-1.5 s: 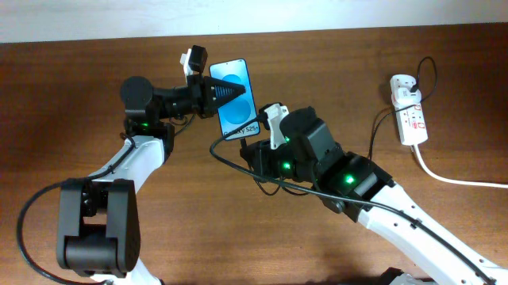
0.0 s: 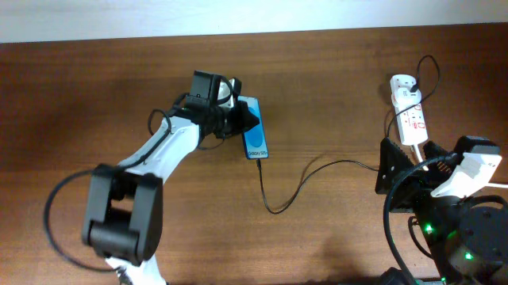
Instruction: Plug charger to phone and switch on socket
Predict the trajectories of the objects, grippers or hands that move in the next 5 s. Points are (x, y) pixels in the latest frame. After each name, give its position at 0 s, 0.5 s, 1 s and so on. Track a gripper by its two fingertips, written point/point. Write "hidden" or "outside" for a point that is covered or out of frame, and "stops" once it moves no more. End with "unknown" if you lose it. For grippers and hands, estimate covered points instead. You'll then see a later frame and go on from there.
blue-screen smartphone: (252, 127) (257, 135) (262, 142) (268, 149) (266, 151) stops
robot's left gripper: (257, 121)/(258, 120) (268, 134)/(269, 134) (272, 143)/(277, 142) (265, 143)/(284, 139) (261, 146)/(286, 141) (243, 147)/(273, 142) (189, 104)/(234, 104) (118, 162)/(176, 159) (114, 169)/(171, 166) (47, 209)/(108, 188) outside/(79, 258)
robot's right gripper: (385, 141)/(425, 144) (365, 136)/(405, 138) (363, 140)/(405, 143) (361, 140)/(404, 142) (340, 138)/(388, 138) (325, 140)/(373, 140) (369, 144)/(408, 161) (392, 161)/(408, 170) (432, 125)/(432, 125) (426, 100)/(426, 100) (417, 105)/(417, 105)

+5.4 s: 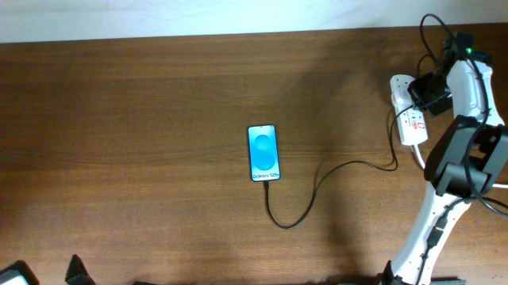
robot's left gripper: outside/(79, 258) outside outside outside (120, 181)/(155, 170) (128, 185)/(166, 176) stops
robot's right gripper: (413, 108)/(413, 108) (468, 94)/(468, 95) outside outside outside outside outside (484, 99)/(492, 104) outside outside outside

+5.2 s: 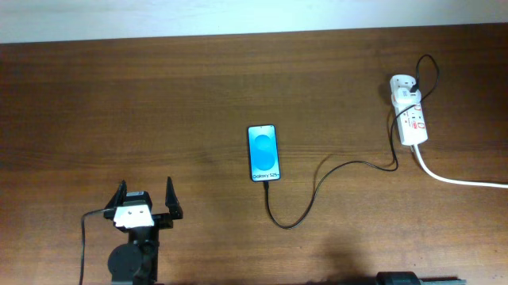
robot's right gripper: outside outside outside (467, 180)/(488, 202) (453, 160)/(473, 175) (433, 155)/(461, 169) (411, 156)/(446, 169) (383, 166)/(425, 173) (380, 168)/(423, 174) stops

